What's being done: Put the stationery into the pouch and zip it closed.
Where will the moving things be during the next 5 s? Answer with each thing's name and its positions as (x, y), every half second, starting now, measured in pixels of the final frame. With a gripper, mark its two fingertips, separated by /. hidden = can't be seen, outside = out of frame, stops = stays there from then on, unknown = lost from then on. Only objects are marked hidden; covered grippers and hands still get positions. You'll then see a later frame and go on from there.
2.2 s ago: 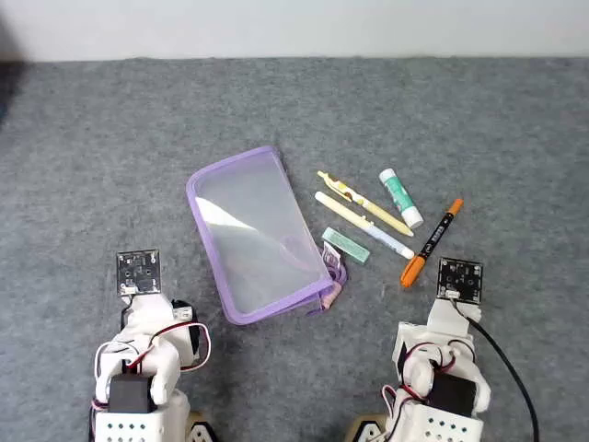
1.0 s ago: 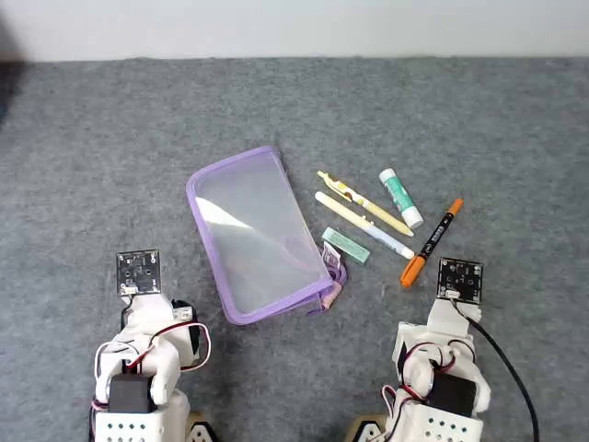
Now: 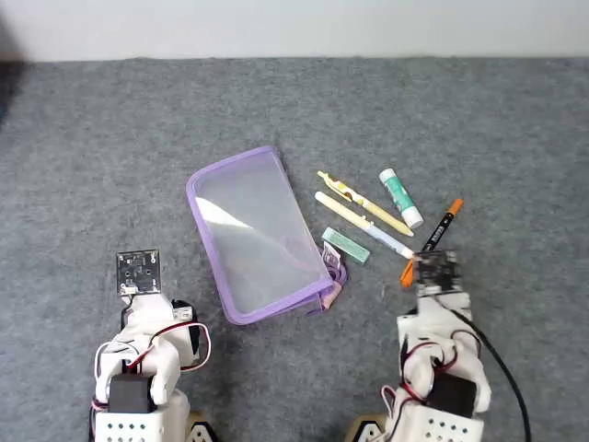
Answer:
purple mesh zipper pouch: (259, 236) (259, 236) (259, 236) (231, 223) (224, 221) (224, 221) (224, 221) (224, 221) (226, 218) (230, 213) (237, 209)
right gripper: (423, 313)/(433, 313) (385, 305)/(395, 300) (346, 282)/(360, 272) (304, 273)/(322, 256) (293, 283)/(315, 253) (291, 286)/(314, 258) (290, 285)/(312, 262) (293, 281)/(306, 267) (300, 267)/(309, 259) (308, 249)/(318, 243) (323, 232)/(333, 227)

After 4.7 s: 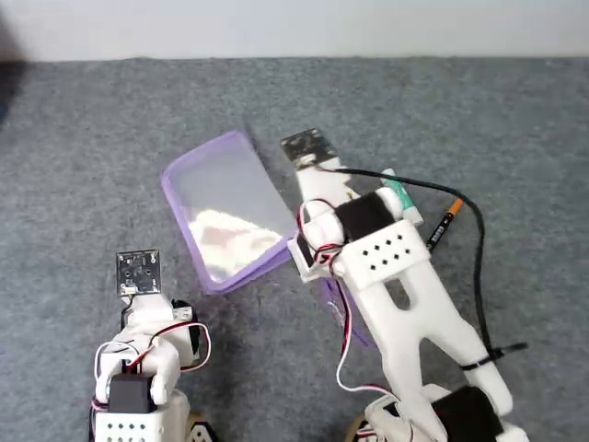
purple mesh zipper pouch: (231, 211) (239, 207) (244, 201) (250, 203) (280, 226) (283, 242) (255, 252) (251, 251) (221, 202) (227, 202) (232, 209)
left gripper: (147, 311)/(156, 311) (151, 311)/(160, 311) (171, 310)/(180, 311) (187, 302)/(196, 305) (166, 267)/(175, 267) (137, 243)/(167, 242) (110, 239)/(177, 241) (184, 234)/(229, 246) (207, 215)/(249, 234) (181, 236)/(228, 251) (153, 253)/(210, 266)
right gripper: (312, 242)/(322, 237) (324, 224)/(334, 218) (309, 201)/(320, 193) (298, 183)/(310, 172) (294, 165)/(305, 156) (275, 169)/(286, 160) (243, 201)/(254, 191) (234, 193)/(244, 181) (233, 187)/(244, 172) (228, 201)/(239, 188) (224, 208)/(234, 197)

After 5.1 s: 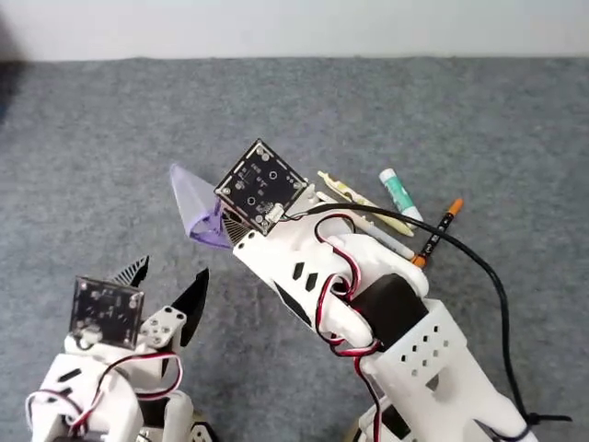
purple mesh zipper pouch: (232, 210) (226, 218) (226, 219) (230, 217) (234, 215) (233, 214) (214, 215) (222, 219) (235, 230) (235, 234) (227, 234)
left gripper: (148, 255)/(208, 268) (133, 239)/(199, 250) (132, 225)/(195, 236) (136, 225)/(196, 237) (139, 225)/(198, 239) (144, 226)/(193, 240) (150, 231)/(166, 236) (155, 236)/(165, 240) (150, 241)/(191, 248) (156, 246)/(185, 252) (160, 250)/(174, 254)
right gripper: (224, 208)/(234, 197) (207, 225)/(217, 214) (203, 230)/(214, 219) (202, 236)/(212, 225) (200, 241)/(210, 230) (204, 246)/(214, 235) (229, 248)/(239, 236) (263, 250)/(274, 237) (260, 262)/(273, 246) (257, 265)/(270, 249) (290, 244)/(305, 229)

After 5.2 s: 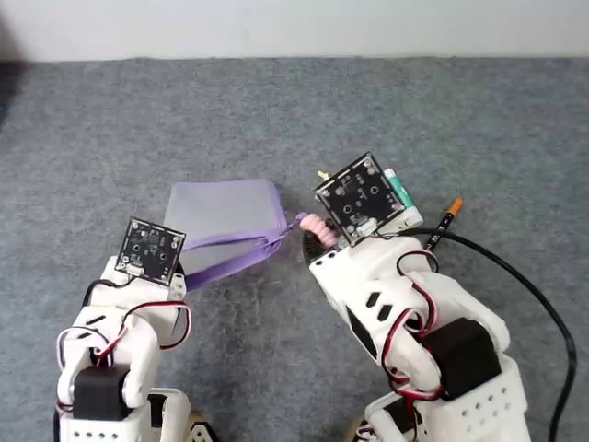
purple mesh zipper pouch: (224, 233) (222, 245) (221, 257) (216, 259) (214, 254) (214, 250) stops
mint green eraser: hidden hidden (346, 245) hidden hidden (346, 245) (346, 248) (345, 251) hidden (230, 228) (194, 241)
left gripper: (161, 251)/(170, 254) (158, 262)/(168, 265) (156, 272)/(165, 275) (146, 265)/(156, 267) (140, 254)/(150, 256) (140, 250)/(149, 252) stops
right gripper: (306, 233)/(322, 219) (332, 230)/(356, 219) (357, 228)/(390, 218) (350, 235)/(384, 220) (334, 245)/(365, 224) (329, 251)/(357, 229) (330, 252)/(351, 235) (323, 252)/(337, 240) (290, 251)/(307, 239) (213, 233)/(238, 216) (177, 246)/(199, 226)

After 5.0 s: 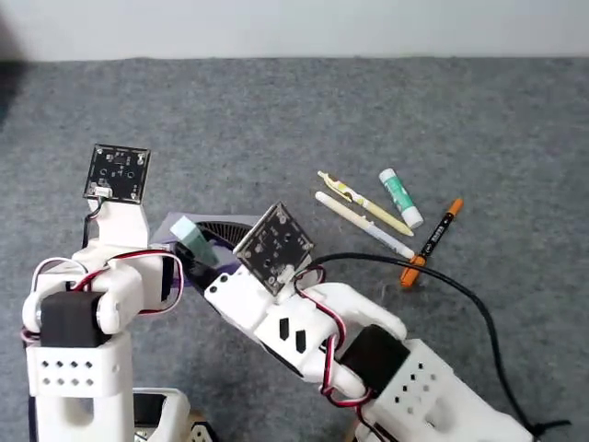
mint green eraser: (194, 241) (200, 243) (225, 239) hidden hidden (177, 251) stops
yellow patterned click pen: (365, 203) (365, 203) (365, 203) (365, 203) (365, 203) (365, 203) hidden hidden (360, 211) (348, 186) (318, 165)
right gripper: (177, 246)/(199, 226) (183, 247)/(202, 226) (228, 244)/(260, 210) (287, 220)/(327, 196) (332, 208)/(375, 197) (333, 201)/(370, 187) (335, 200)/(364, 184) (339, 197)/(360, 182) (341, 186)/(352, 178) (331, 161)/(343, 154) (299, 141)/(315, 135)

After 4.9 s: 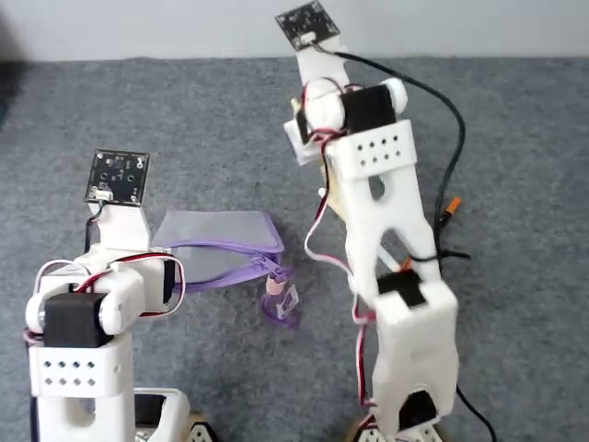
purple mesh zipper pouch: (214, 248) (234, 247) (244, 242) (245, 241) (243, 239) (237, 239) stops
mint green eraser: (177, 251) hidden (218, 233) (219, 232) (221, 231) (218, 233) (217, 233) hidden (217, 233) stops
yellow patterned click pen: (321, 163) (303, 175) (300, 152) (319, 184) (330, 205) (313, 188) (260, 169) (214, 192) (231, 205) (207, 237) (207, 237)
left gripper: (142, 250)/(151, 251) (161, 246)/(170, 248) (174, 227)/(183, 229) (175, 226)/(184, 228) (171, 221)/(180, 223) (164, 221)/(173, 223) stops
right gripper: (305, 140)/(318, 134) (279, 146)/(303, 138) (279, 121)/(307, 115) (298, 154)/(327, 149) (309, 178)/(338, 171) (295, 165)/(324, 155) (236, 149)/(264, 136) (187, 180)/(210, 165) (222, 194)/(249, 172) (264, 196)/(298, 174) (332, 196)/(374, 181)

